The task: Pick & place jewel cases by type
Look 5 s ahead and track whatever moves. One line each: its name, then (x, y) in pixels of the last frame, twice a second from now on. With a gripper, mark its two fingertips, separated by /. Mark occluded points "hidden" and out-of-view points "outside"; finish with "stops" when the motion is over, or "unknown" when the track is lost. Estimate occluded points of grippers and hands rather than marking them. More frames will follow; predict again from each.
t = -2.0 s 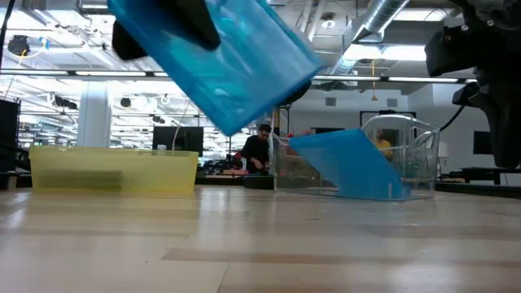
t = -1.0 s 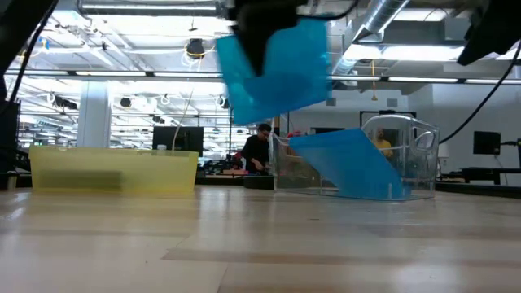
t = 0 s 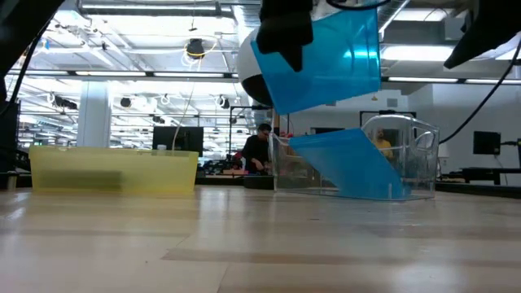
blue translucent jewel case: (319, 57) (308, 71) (296, 84) (308, 87) (337, 83) (365, 80) (353, 35) (319, 24) (311, 28) (342, 42) (355, 50)
robot's left gripper: (296, 67)/(296, 67) (312, 71)/(312, 71) (276, 94)/(276, 95) (286, 93)/(286, 93) (347, 75)/(347, 75) (350, 94)/(350, 94) (346, 42)/(346, 42) (311, 36)/(310, 35) (304, 44)/(304, 44) (327, 50)/(327, 50) (349, 71)/(348, 72)
robot's right gripper: (449, 68)/(449, 68) (447, 67)/(447, 67) (447, 66)/(447, 66) (446, 65)/(446, 65) (447, 65)/(447, 65) (468, 9)/(468, 9) (467, 5)/(467, 5) (451, 5)/(451, 5) (426, 13)/(426, 13) (421, 19)/(421, 19) (422, 22)/(422, 22)

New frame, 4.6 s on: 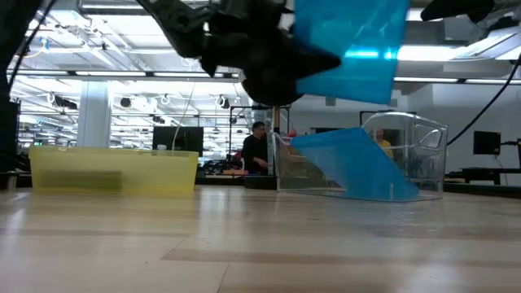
blue translucent jewel case: (350, 45) (356, 51) (365, 82) (378, 149) (381, 163) (381, 163) (380, 163) (376, 164) (373, 164) (370, 164) (367, 163)
robot's left gripper: (340, 60)/(339, 60) (348, 71)/(347, 72) (346, 79)/(343, 82) (344, 83)/(341, 87) (346, 75)/(346, 75) (311, 83)/(313, 83) (274, 67)/(275, 64) (230, 50)/(231, 45) (216, 34)/(216, 27) stops
robot's right gripper: (422, 19)/(422, 19) (422, 24)/(422, 24) (422, 33)/(422, 33) (422, 32)/(422, 32) (414, 41)/(414, 41) (394, 61)/(394, 61) (381, 98)/(381, 101) (382, 113)/(384, 118) (386, 144)/(387, 142) (380, 132)/(381, 129) (383, 125)/(383, 124)

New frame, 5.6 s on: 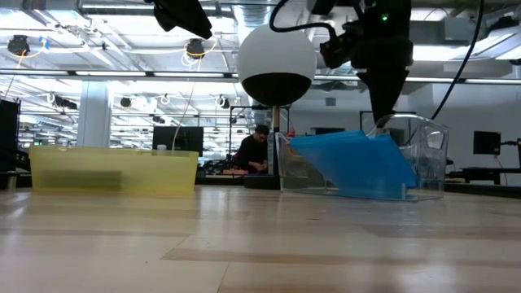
blue translucent jewel case: (364, 163) (363, 162) (362, 162) (356, 154) (351, 137) (342, 121) (341, 93) (342, 58) (337, 48) (336, 71) (337, 114)
clear plastic bin: (363, 160) (363, 160) (362, 160) (355, 161) (355, 161) (350, 160) stops
robot's left gripper: (210, 37)/(209, 30) (210, 37)/(209, 31) (209, 39)/(207, 33) (209, 39)/(208, 33) (209, 38)/(208, 32) (211, 41)/(210, 36) (224, 53)/(222, 53) (224, 33)/(222, 31) (221, 3)/outside outside outside
robot's right gripper: (383, 130)/(384, 127) (390, 145)/(388, 141) (384, 149)/(383, 145) (392, 138)/(391, 137) (389, 102)/(389, 102) (376, 77)/(377, 78) (370, 69)/(370, 69) (397, 37)/(397, 37) (392, 48)/(392, 48) (397, 100)/(397, 100) (380, 120)/(381, 116)

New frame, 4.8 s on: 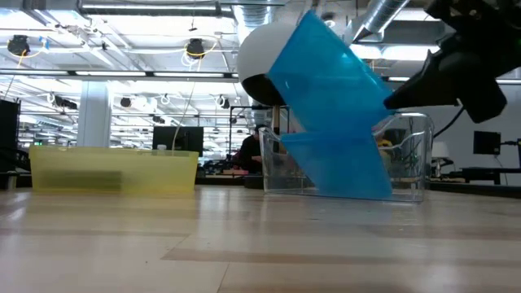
blue translucent jewel case: (330, 84) (348, 160) (351, 160) (353, 160) (353, 160) (353, 160) (353, 156) (348, 120) (340, 63) (334, 10) (330, 8)
blue translucent jewel case: (340, 163) (340, 163) (340, 163) (340, 163) (340, 163) (339, 161) (313, 141) (314, 141) (332, 155) (343, 163) (343, 163)
robot's left gripper: outside outside outside outside outside outside (215, 1)/outside (215, 1)/outside (220, 5)/(219, 0) (250, 1)/outside outside
robot's right gripper: (388, 107)/(388, 107) (371, 120)/(373, 111) (350, 79)/(354, 79) (389, 91)/(390, 96) (382, 105)/(384, 107) (392, 146)/(389, 141) (397, 152)/(395, 149) (389, 113)/(389, 112) (371, 73)/(371, 72) outside outside

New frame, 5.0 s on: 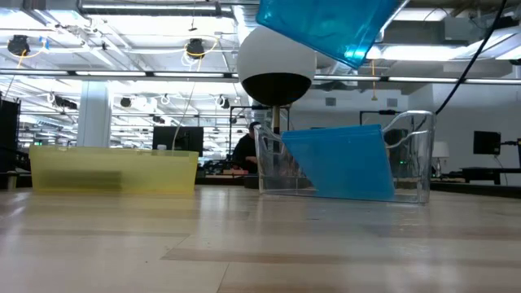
blue translucent jewel case: (330, 8) (308, 2) (304, 2) (299, 5) (302, 26) (309, 54) (317, 83) (322, 106) (320, 117) (331, 146) (334, 153)
robot's left gripper: outside outside outside outside (262, 0)/outside (288, 35)/(288, 36) (302, 76)/(301, 78) (303, 83)/(302, 87) (302, 97)/(301, 100) (308, 93)/(308, 99) (316, 30)/(320, 13)
robot's right gripper: outside outside outside outside (434, 6)/(416, 16) outside/(433, 5) outside/(434, 3) outside/(434, 3) outside/(434, 3) outside/(433, 3) outside/(451, 2)

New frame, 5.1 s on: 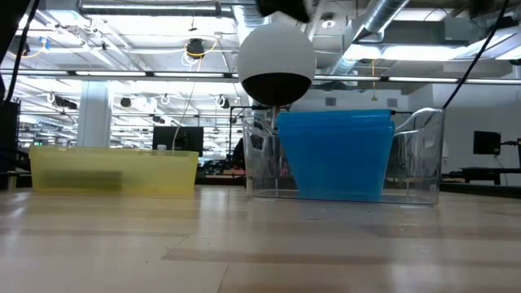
blue translucent jewel case: hidden hidden hidden hidden (518, 214) (495, 220) (464, 229) stops
robot's left gripper: (309, 20)/outside outside (180, 25)/outside (151, 32)/outside (126, 68)/(123, 40) (122, 73)/(122, 45) (119, 97)/(123, 69) (175, 151)/(185, 124) (244, 174)/(268, 142) (295, 225)/(328, 198) (303, 221)/(336, 195)
robot's right gripper: outside/(473, 14) outside outside outside outside (498, 226)/(498, 226) (409, 148)/(409, 148) outside outside outside outside

